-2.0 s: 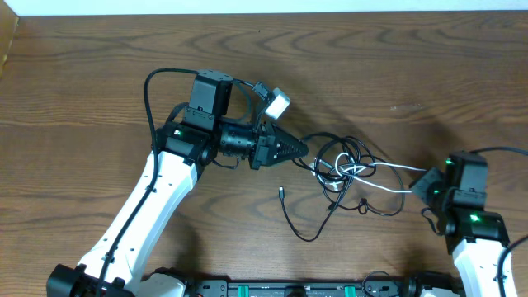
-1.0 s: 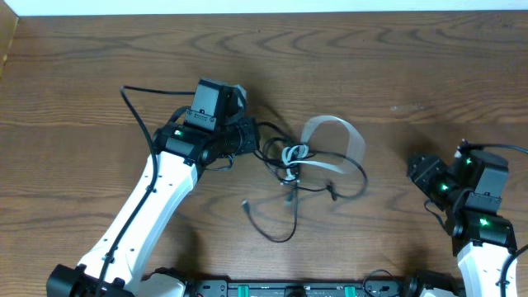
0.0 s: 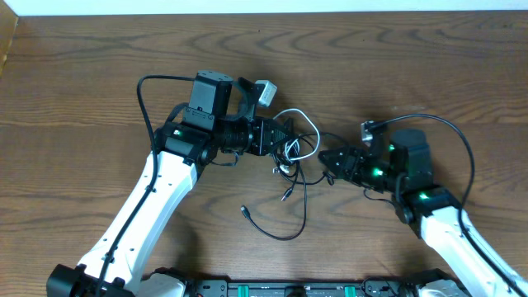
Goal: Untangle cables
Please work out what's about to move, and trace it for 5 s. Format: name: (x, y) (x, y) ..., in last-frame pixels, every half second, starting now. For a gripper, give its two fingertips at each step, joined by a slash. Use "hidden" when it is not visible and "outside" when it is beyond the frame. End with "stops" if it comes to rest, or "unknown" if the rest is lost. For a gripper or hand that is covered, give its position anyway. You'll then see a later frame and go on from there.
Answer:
black cable: (294, 169) (295, 169) (298, 170) (307, 168) (320, 166) (334, 167) (351, 164) (367, 164) (363, 164) (359, 165) (353, 166)
white cable: (295, 140) (296, 145) (299, 150) (310, 146) (328, 137) (351, 134) (373, 128) (384, 131) (370, 138) (369, 147) (371, 146)
left gripper: (293, 134)/(292, 139) (296, 134)/(295, 139) (302, 139)/(301, 144) (301, 142)/(300, 147) (295, 143)/(295, 148) (297, 142)/(296, 147) (304, 143)/(303, 148) (337, 158)/(335, 164) (343, 168)/(340, 174) stops
right gripper: (320, 153)/(318, 158) (311, 148)/(310, 153) (309, 151)/(308, 156) (327, 140)/(326, 145) (359, 120)/(357, 124) (385, 110)/(383, 114) (408, 93)/(404, 97) (407, 82)/(404, 86) (374, 89)/(371, 93) (356, 118)/(354, 123) (364, 146)/(362, 153)

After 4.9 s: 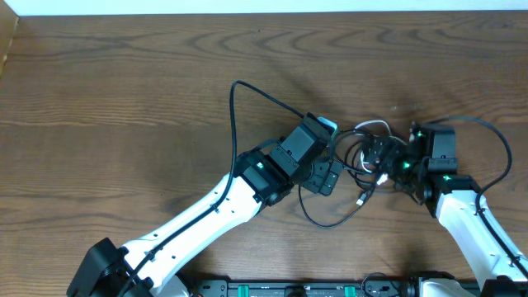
black cable: (355, 166) (347, 166) (342, 165) (344, 164) stops
white cable: (373, 146) (363, 146) (354, 146) (353, 142) stops
left gripper: (340, 168)/(337, 174) (338, 171)/(334, 176) (336, 172)/(332, 178) (336, 172)/(332, 178) (337, 168)/(333, 175) (342, 160)/(335, 170) (343, 157)/(334, 169) (340, 157)/(331, 167) (332, 155)/(322, 167) (325, 150)/(318, 163) (335, 148)/(328, 160)
right gripper: (366, 146)/(365, 153) (354, 145)/(352, 153) (346, 143)/(344, 151) (354, 138)/(352, 146) (375, 136)/(370, 149) (405, 141)/(395, 164) (413, 150)/(399, 174) (414, 156)/(399, 180) (413, 162)/(399, 186) stops

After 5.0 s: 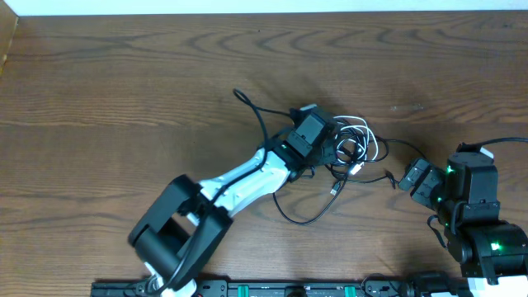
black cable: (347, 161) (347, 161) (344, 165) (314, 168) (288, 159) (288, 159) (288, 159) (288, 160) (290, 166) (288, 167) (294, 167)
white cable: (355, 139) (355, 139) (352, 146) (329, 153) (299, 141) (299, 141) (299, 141) (300, 143) (300, 151) (302, 158) (312, 159)
left gripper: (335, 148)/(328, 160) (337, 154)/(330, 163) (332, 164)/(328, 168) (294, 153)/(290, 158) (266, 141)/(262, 145) (272, 138)/(267, 144) (275, 137)/(269, 143) (277, 140)/(272, 146) (282, 145)/(276, 151) (278, 143)/(273, 149) (284, 141)/(280, 147)
right gripper: (413, 162)/(399, 186) (413, 162)/(399, 186) (413, 162)/(399, 186) (413, 162)/(399, 186) (411, 160)/(397, 184) (409, 157)/(394, 181) (408, 156)/(394, 180) (408, 156)/(394, 180) (408, 156)/(394, 180) (371, 170)/(367, 183) (348, 181)/(349, 188)

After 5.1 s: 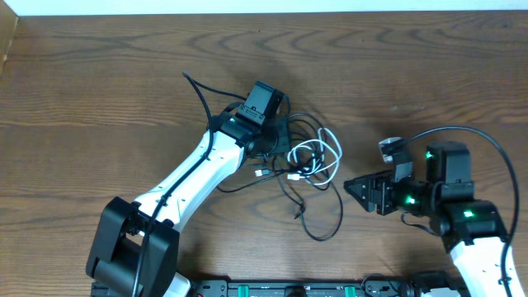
black cable: (295, 167) (303, 174) (311, 180) (316, 186) (316, 190) (316, 193) (316, 196) (315, 199) (316, 196) (319, 198) (322, 200)
white cable: (314, 159) (321, 166) (328, 173) (332, 179) (332, 186) (332, 191) (333, 194) (332, 196) (332, 191) (336, 190) (338, 191)
left gripper: (285, 140)/(281, 146) (296, 145)/(293, 151) (307, 150)/(304, 156) (314, 156)/(312, 160) (316, 161)/(313, 165) (318, 165)/(315, 169) (320, 167)/(318, 171) (320, 166)/(318, 170) (323, 162)/(321, 166) (327, 162)/(324, 166) (330, 164)/(328, 168)
right gripper: (345, 182)/(346, 189) (339, 175)/(339, 182) (332, 168)/(332, 174) (328, 165)/(328, 171) (327, 170)/(327, 175) (327, 174)/(327, 179) (327, 179)/(327, 184) (331, 185)/(331, 190) (328, 188)/(328, 193) stops

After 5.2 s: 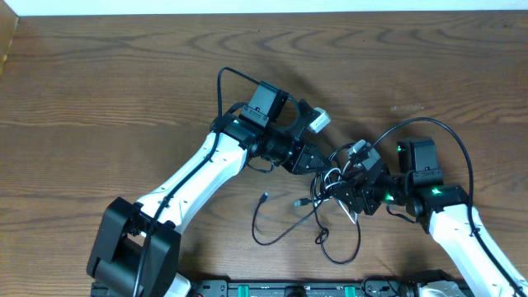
black cable: (323, 201) (328, 196) (317, 179) (298, 165) (297, 161) (306, 161) (323, 171) (316, 175) (307, 176) stops
white cable: (338, 191) (342, 178) (341, 161) (343, 150) (340, 147) (332, 145) (342, 149) (336, 153) (329, 158) stops
left gripper: (332, 164)/(329, 168) (337, 163)/(335, 167) (309, 147)/(308, 151) (281, 134)/(279, 139) (281, 132)/(279, 138) (292, 133)/(290, 138) (319, 148)/(318, 152) (310, 148)/(308, 153) (295, 143)/(293, 149) (294, 142)/(287, 155) (295, 160)/(282, 175)
right gripper: (328, 187)/(329, 192) (342, 182)/(342, 187) (377, 167)/(376, 172) (397, 152)/(395, 159) (380, 152)/(379, 160) (352, 162)/(352, 167) (348, 159)/(348, 164) (348, 155)/(348, 160) (349, 152)/(349, 157) (350, 153)/(350, 158) (352, 156)/(352, 161)

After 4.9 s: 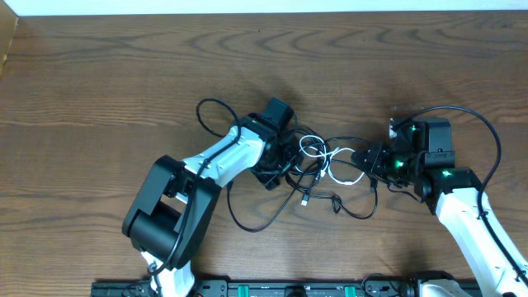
black cable: (307, 174) (307, 171) (308, 170) (310, 170) (313, 169) (324, 172) (328, 170) (314, 158) (285, 134) (288, 139) (298, 144)
white cable: (328, 158) (328, 161) (325, 163) (322, 164) (318, 166) (322, 170) (327, 175) (335, 167) (343, 146) (365, 152) (357, 146)
left gripper: (295, 160)/(281, 177) (294, 157)/(285, 167) (296, 154)/(290, 161) (300, 150)/(295, 157) (304, 146)/(300, 153) (315, 154)/(311, 160) (322, 157)/(318, 163) (308, 147)/(304, 153) (270, 126)/(267, 133) (275, 126)/(272, 133) (289, 120)/(288, 125)
right gripper: (351, 155)/(351, 160) (353, 161)/(353, 166) (346, 158)/(346, 163) (336, 151)/(336, 156) (326, 144)/(326, 149) (328, 143)/(328, 148) (329, 146)/(329, 151) (351, 152)/(351, 158) (401, 151)/(399, 158) (430, 161)/(427, 169) (400, 148)/(399, 154)

